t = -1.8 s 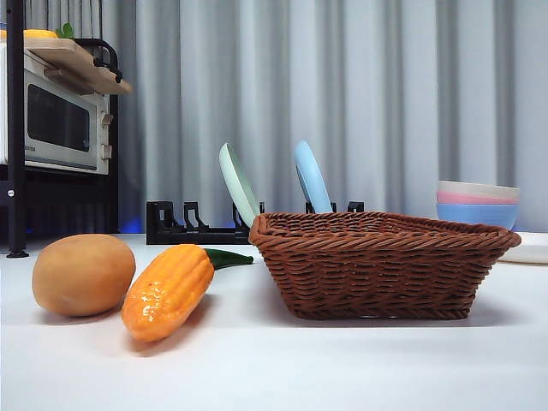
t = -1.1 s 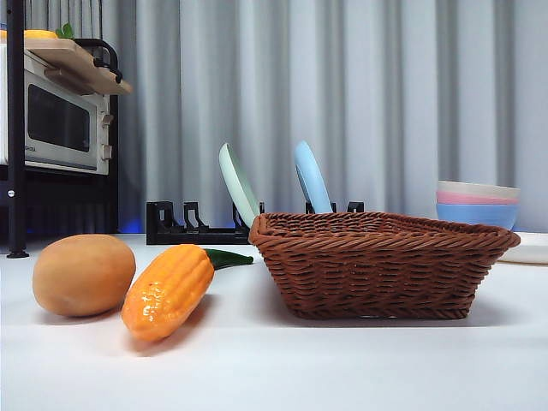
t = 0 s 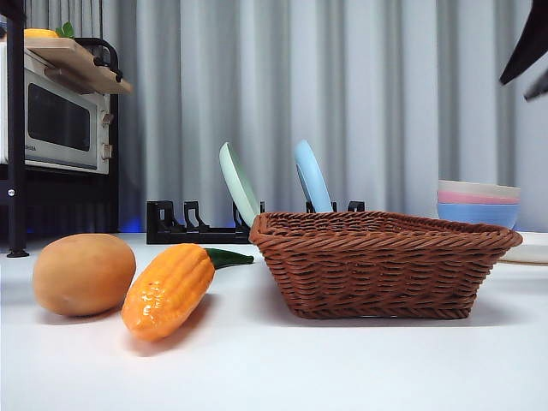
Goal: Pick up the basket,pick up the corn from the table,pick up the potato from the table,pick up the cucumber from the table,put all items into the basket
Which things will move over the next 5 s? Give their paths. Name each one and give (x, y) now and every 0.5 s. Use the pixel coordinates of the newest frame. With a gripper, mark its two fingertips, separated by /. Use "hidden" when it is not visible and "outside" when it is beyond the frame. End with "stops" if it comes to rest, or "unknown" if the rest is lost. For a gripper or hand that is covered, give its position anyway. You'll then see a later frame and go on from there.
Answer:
brown wicker basket: (384, 265) (384, 265) (384, 265) (401, 234) (424, 117) (435, 57) (428, 93) (370, 108) (319, 106) stops
green cucumber: (207, 260) (207, 260) (207, 260) (207, 260) (207, 260) (207, 260) (199, 111) (257, 57) (315, 63) hidden hidden
left gripper: (0, 47)/(26, 21) (0, 53)/(44, 24) (0, 58)/(49, 28) (30, 75)/(81, 39) (118, 169)/(171, 149) (168, 251)/(209, 252) (168, 116)/(196, 122) (227, 66)/(254, 69) (254, 57)/(287, 64) outside (24, 146)/(120, 130)
right gripper: (501, 83)/(525, 98) (449, 120)/(490, 142) (419, 195)/(469, 213) (426, 195)/(453, 199) (465, 71)/(478, 69) outside (466, 65)/(479, 63) (420, 73)/(432, 72) (376, 78)/(387, 79) stops

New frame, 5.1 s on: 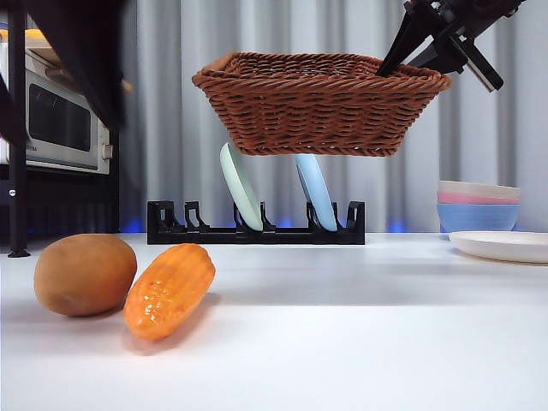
brown wicker basket: (321, 104) (325, 104) (326, 105) (316, 103) (297, 108) (300, 112) (325, 116) (346, 118) (355, 118) stops
tan potato: (84, 275) (83, 273) (32, 158) hidden (229, 20) (255, 83) (276, 92) (295, 98) (303, 99) stops
orange corn cob: (169, 292) (169, 292) (169, 292) (169, 292) (169, 292) (169, 292) (169, 292) (169, 292) (169, 292) (165, 290) (124, 267)
left gripper: (24, 146)/(120, 130) (44, 257)/(139, 247) (12, 152)/(50, 138) outside outside (218, 53)/(284, 36) outside outside (132, 225)/(228, 207) (124, 299)/(218, 297) (84, 283)/(152, 288)
right gripper: (378, 75)/(389, 77) (382, 78)/(393, 79) (383, 79)/(394, 79) (374, 75)/(385, 76) (356, 78)/(368, 79) (360, 79)/(372, 80) (382, 85)/(394, 85) (400, 90)/(412, 90) (407, 92)/(419, 92) stops

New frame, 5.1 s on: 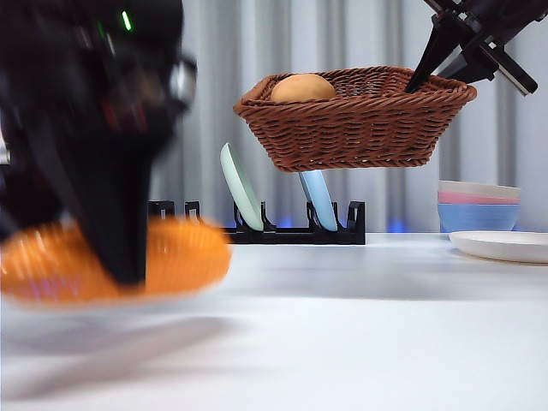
brown wicker basket: (355, 118) (354, 118) (323, 117) (301, 115) (303, 121) (303, 164) (291, 237) (277, 264) stops
tan potato: (303, 99) (302, 99) (268, 93) (244, 88) (247, 95) (252, 142) (247, 217) (235, 238) stops
orange corn cob: (113, 261) hidden hidden hidden (325, 85) (336, 132) (332, 208) (321, 240) (325, 245) stops
left gripper: (73, 278)/(134, 285) outside outside outside (272, 34)/(330, 11) outside outside outside outside outside outside
right gripper: (407, 92)/(419, 92) (406, 92)/(418, 91) (380, 84)/(392, 85) (360, 80)/(372, 82) (361, 85)/(373, 86) (363, 125)/(375, 125) (355, 191)/(372, 194) (345, 167)/(382, 180) (387, 20)/(417, 36) outside outside

